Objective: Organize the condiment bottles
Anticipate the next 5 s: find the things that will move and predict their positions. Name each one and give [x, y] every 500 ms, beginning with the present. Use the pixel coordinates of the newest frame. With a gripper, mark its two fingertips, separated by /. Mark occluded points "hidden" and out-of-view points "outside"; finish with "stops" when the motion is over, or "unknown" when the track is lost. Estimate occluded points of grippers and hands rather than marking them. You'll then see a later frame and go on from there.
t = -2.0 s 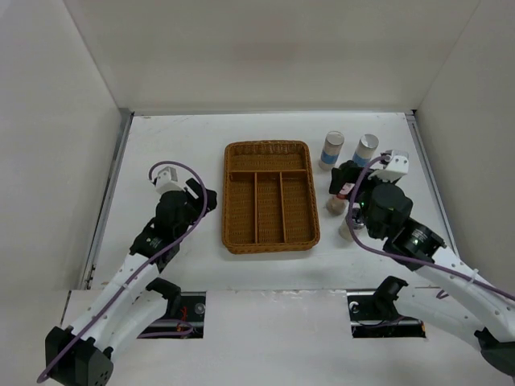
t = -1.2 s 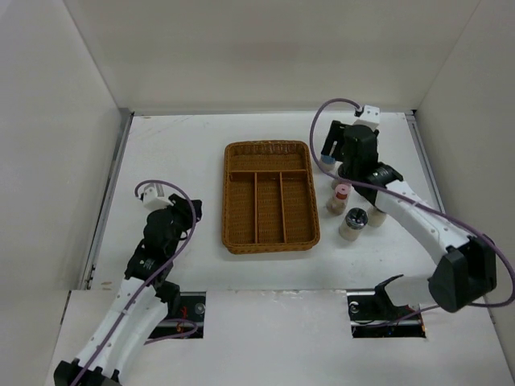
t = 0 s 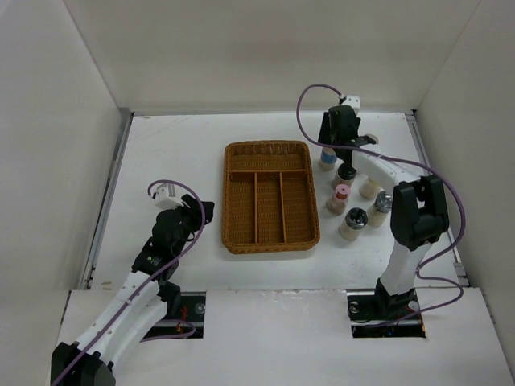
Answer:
blue-label silver-lid jar: [332, 150] [303, 131] [252, 144] [241, 154] stops
blue-label silver-lid jar: [365, 151] [365, 151] [365, 151] [365, 151] [365, 151] [365, 151] [365, 151] [365, 151] [349, 128] [284, 135] [275, 147]
robot's right gripper: [326, 135]/[344, 138] [288, 113]/[308, 113] [245, 139]/[263, 136] [234, 147]/[252, 143] [230, 145]/[254, 140] [331, 107]/[346, 110] [359, 135]/[384, 144] [360, 142]/[377, 148] [350, 118]/[369, 124] [269, 131]/[288, 130] [265, 145]/[283, 144]

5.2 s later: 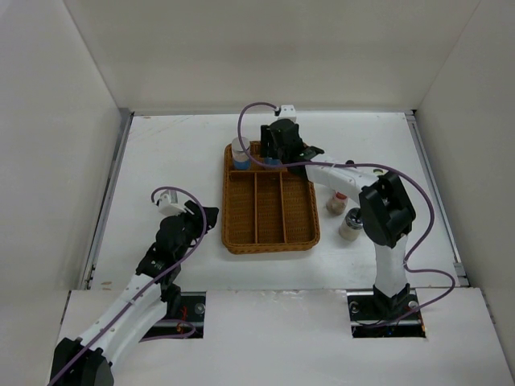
black-capped spice bottle: [344, 175] [344, 175] [344, 175] [344, 174] [343, 170] [309, 148] [296, 150] [293, 157] stops
robot's right gripper: [264, 145]/[283, 144] [265, 133]/[291, 133] [340, 146]/[361, 153] [338, 166]/[363, 172] [340, 160]/[358, 166] [301, 130]/[321, 133] [290, 145]/[308, 147] [284, 150]/[306, 153] [296, 146]/[318, 149] [351, 180]/[373, 188] [343, 212]/[371, 221]

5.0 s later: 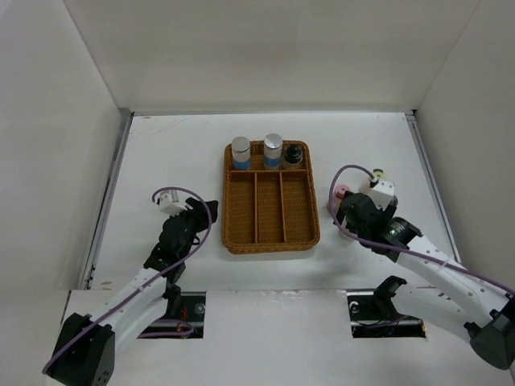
dark-topped grinder bottle: [352, 224] [352, 222] [321, 205] [261, 183] [240, 184] stops
robot's left gripper: [206, 206]/[214, 202] [203, 204]/[212, 200] [202, 204]/[210, 200] [197, 203]/[206, 199] stops
robot's right gripper: [343, 213]/[371, 222] [348, 210]/[367, 218] [322, 191]/[343, 195] [242, 165]/[262, 163] [230, 175]/[250, 171] [230, 175]/[250, 171] [234, 175]/[257, 170] [352, 160]/[371, 168] [374, 194]/[402, 207] [375, 188]/[397, 202] [375, 190]/[392, 201]

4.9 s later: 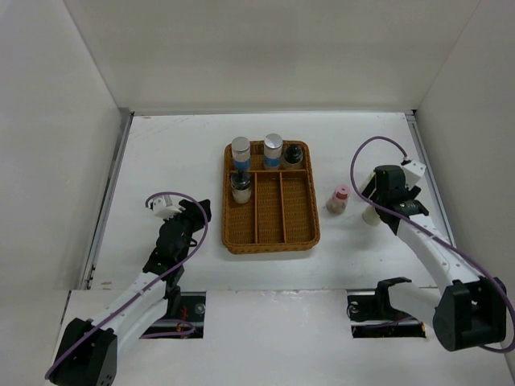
dark-topped grinder bottle: [378, 207] [359, 199] [280, 207] [244, 210] [241, 218] stops
pink-capped spice bottle: [339, 199] [339, 199] [339, 199] [339, 199] [339, 199] [339, 199] [339, 199] [339, 199] [333, 191] [308, 181] [270, 180]
robot's left gripper: [198, 205]/[206, 200] [198, 205]/[206, 201] [196, 205]/[204, 200] [190, 203]/[198, 198] stops
robot's right gripper: [374, 189]/[395, 202] [369, 187]/[389, 197] [280, 186]/[302, 186] [226, 196]/[247, 190] [227, 204]/[247, 197] [223, 210]/[249, 201] [289, 180]/[298, 180] [334, 183]/[358, 188] [337, 188]/[352, 191] [302, 164]/[318, 164] [266, 174]/[281, 172]

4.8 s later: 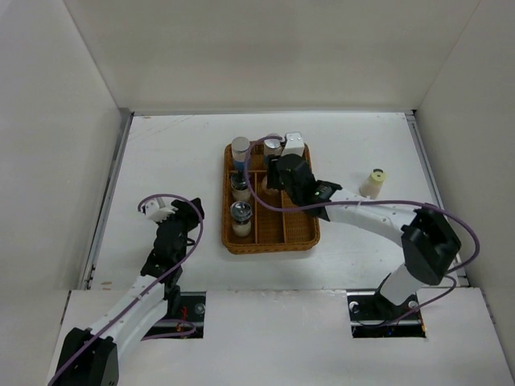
yellow-capped spice bottle: [373, 184] [373, 184] [373, 184] [373, 184] [372, 184] [370, 183] [317, 179] [289, 202] [270, 217] stops
robot's left gripper: [187, 205]/[196, 199] [188, 205]/[197, 199] [188, 204]/[197, 198] [189, 203]/[198, 197] [191, 204]/[200, 198] [191, 204]/[200, 199] [190, 206]/[200, 200] [184, 210]/[204, 197] [181, 209]/[200, 196] [179, 217]/[200, 202] [174, 213]/[194, 196]
robot's right gripper: [269, 171]/[284, 169] [264, 178]/[278, 175] [265, 169]/[288, 167] [368, 156]/[384, 166] [367, 168]/[388, 178] [370, 171]/[383, 177] [306, 173]/[322, 172] [266, 202]/[280, 197] [258, 212]/[280, 203] [278, 176]/[306, 173] [303, 175]/[330, 178]

